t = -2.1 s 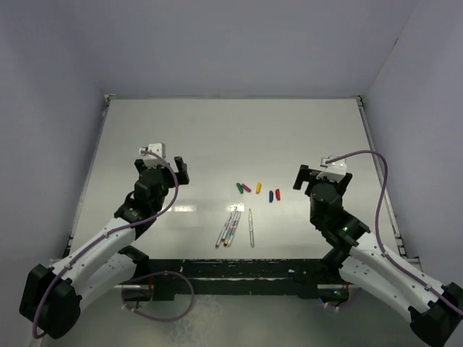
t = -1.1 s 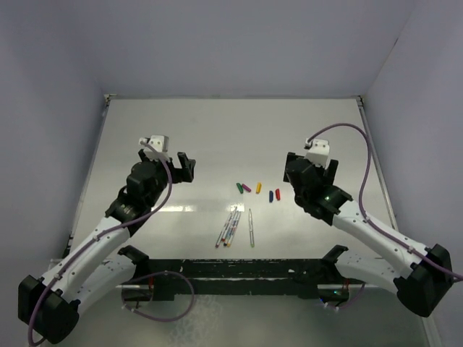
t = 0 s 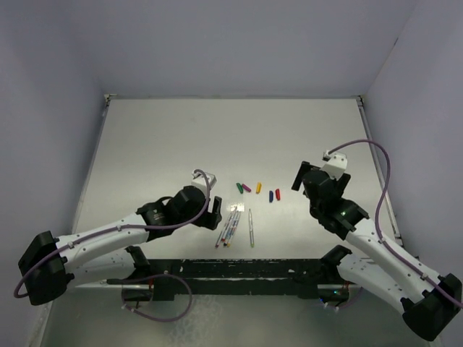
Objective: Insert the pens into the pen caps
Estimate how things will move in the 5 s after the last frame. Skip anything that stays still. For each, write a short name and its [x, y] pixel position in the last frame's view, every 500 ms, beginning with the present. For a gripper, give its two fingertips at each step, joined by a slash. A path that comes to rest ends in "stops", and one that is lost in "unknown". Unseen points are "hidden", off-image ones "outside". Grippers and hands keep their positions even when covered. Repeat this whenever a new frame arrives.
white pen with purple end: [224, 230] [224, 230] [224, 230] [224, 230] [223, 230] [221, 229] [217, 227] [218, 228] [218, 229] [214, 230] [214, 220]
robot's left gripper: [202, 210]/[221, 218] [207, 215]/[224, 223] [213, 215]/[224, 220] [215, 221]/[227, 227] [215, 223]/[226, 229] [214, 225]/[223, 230] [216, 230]/[218, 231] [218, 227]/[223, 229] [219, 230]/[219, 230] [213, 233]/[213, 233] [217, 218]/[217, 218]
robot's right gripper: [301, 175]/[328, 183] [297, 183]/[323, 189] [292, 184]/[318, 189] [292, 183]/[318, 188] [293, 184]/[318, 189] [291, 184]/[317, 189] [289, 186]/[314, 190] [288, 185]/[313, 189] [288, 185]/[313, 189] [279, 184]/[303, 185] [261, 176]/[272, 173]

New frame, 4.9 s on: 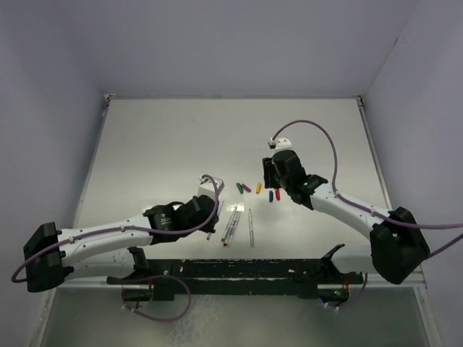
white pen with purple end: [215, 220] [208, 218] [210, 218] [210, 218] [208, 218] [208, 217] [215, 210] [227, 200] [237, 192] [245, 186] [245, 186]
purple pen cap: [246, 188] [246, 188] [246, 188] hidden hidden hidden hidden [247, 150] [247, 153] stops
robot's left gripper: [217, 219]/[217, 219] [210, 216]/[210, 216] [212, 215]/[212, 215] [212, 216]/[212, 216] [210, 216]/[210, 216] [210, 215]/[210, 215] [214, 211]/[214, 211] [231, 200]/[231, 200] [245, 191]/[245, 191] [247, 185]/[247, 185] [247, 185]/[247, 185]
robot's right gripper: [265, 177]/[276, 174] [248, 179]/[255, 176] [242, 182]/[247, 179] [244, 186]/[250, 183] [244, 187]/[249, 184] [246, 186]/[247, 186] [248, 180]/[248, 180] [250, 152]/[251, 152] [249, 150]/[249, 150] [247, 154]/[247, 154] [247, 154]/[247, 154]

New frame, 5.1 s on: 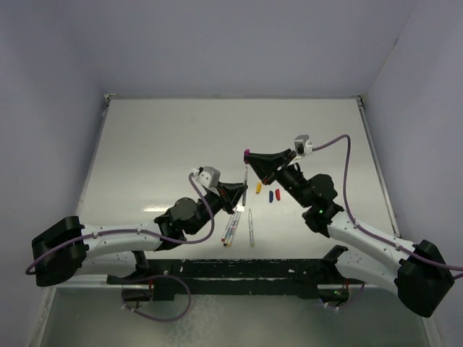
white pen with purple end: [245, 186] [245, 186] [244, 186] [243, 184] [241, 182] [240, 182] [233, 181] [219, 177] [207, 171] [205, 175] [205, 176]
purple pen cap: [246, 156] [246, 158] [245, 161] [244, 165] [243, 165] [241, 166] [234, 165] [218, 161] [206, 154] hidden hidden
robot's left gripper: [247, 185]/[247, 185] [246, 184]/[246, 184] [246, 184]/[246, 184] [245, 181]/[245, 181] [243, 178]/[243, 178] [242, 178]/[242, 178] [237, 175]/[237, 175] [215, 173]/[215, 173] [206, 169]/[207, 169] [205, 172]/[207, 172] [202, 173]/[210, 172]
robot's right gripper: [247, 154]/[247, 154] [247, 156]/[247, 156] [246, 159]/[246, 159] [243, 165]/[243, 165] [241, 166]/[241, 165] [239, 167]/[240, 167] [236, 171]/[240, 168] [241, 161]/[261, 150] [250, 169]/[272, 161] [253, 174]/[276, 168] [253, 175]/[275, 170]

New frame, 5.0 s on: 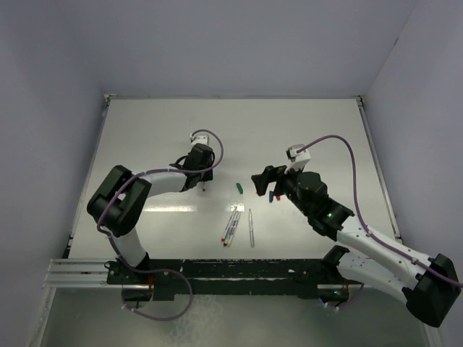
white pen with red end: [229, 224] [229, 224] [229, 224] [229, 224] [229, 224] [224, 221] [223, 221] [222, 220] hidden hidden [226, 202]
robot's left gripper: [202, 173]/[210, 173] [199, 161]/[208, 161] [214, 206]/[222, 210] [220, 221]/[228, 226] [222, 223]/[229, 228] [221, 224]/[227, 228] [223, 222]/[227, 224] [220, 225]/[222, 226] [223, 223]/[224, 224] [222, 211]/[223, 212] [223, 209]/[224, 209]
robot's right gripper: [253, 176]/[275, 170] [256, 176]/[280, 173] [276, 179]/[288, 179] [281, 181]/[293, 182] [282, 181]/[294, 183] [282, 181]/[293, 183] [282, 181]/[293, 183] [282, 181]/[293, 183] [282, 187]/[294, 189] [279, 189]/[288, 189] [275, 194]/[284, 194]

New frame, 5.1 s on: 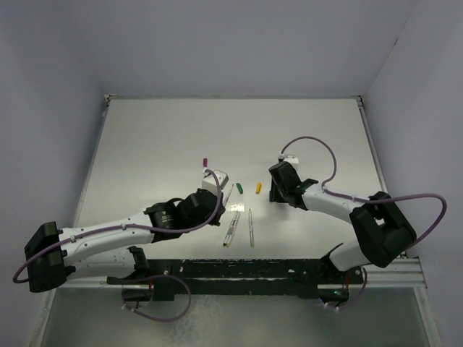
white pen with red end: [226, 202] [226, 202] [225, 201] [236, 197] [249, 192] [254, 188] [256, 186] [256, 185] [255, 184] stops
red pen cap: hidden hidden hidden hidden [272, 154] [268, 154] [264, 153] [264, 154] [263, 156] [261, 158] [258, 161]
robot's left gripper: [224, 209]/[224, 209] [224, 208]/[225, 208] [224, 207]/[224, 207] [228, 204]/[229, 205] [247, 198]/[248, 198] [254, 193]/[254, 193] [255, 191]/[255, 192] [255, 190]/[255, 190] stops
robot's right gripper: [275, 195]/[284, 195] [275, 191]/[282, 192] [278, 193]/[279, 193] [281, 189]/[281, 189] [278, 154]/[278, 154] [269, 147]/[269, 147] [265, 151]/[265, 151] [265, 152]/[265, 152] [264, 153]/[264, 153] [263, 156]/[263, 156] [259, 160]/[259, 160]

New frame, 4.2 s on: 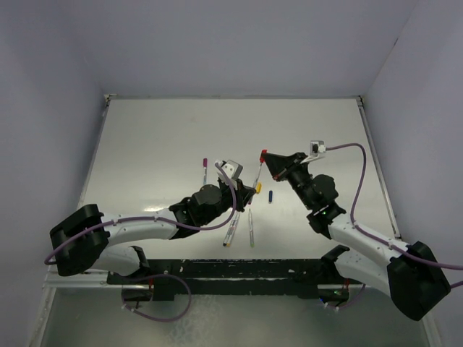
white pen with red end: [255, 184] [254, 183] [252, 183] [250, 182] [247, 182] [238, 179] [224, 172] [217, 171] [216, 175] stops
red pen cap: [263, 156] [260, 159] [257, 162] [255, 164] [250, 165] [240, 162] [224, 153] [219, 155] hidden hidden hidden
robot's left gripper: [255, 189]/[255, 190] [254, 188]/[254, 188] [252, 184]/[252, 185] [250, 185]/[250, 185] [247, 184]/[247, 184] [242, 183]/[242, 183] [222, 173]/[223, 173] [216, 175]/[217, 175] [216, 180]/[216, 180] [214, 182]/[216, 182] [215, 174]/[221, 174]
robot's right gripper: [264, 153]/[264, 153] [262, 156]/[263, 156] [256, 162]/[256, 162] [254, 164]/[254, 164] [248, 166]/[248, 166] [243, 164]/[243, 164] [246, 165]/[256, 162] [260, 172]/[271, 171] [261, 176]/[272, 175] stops

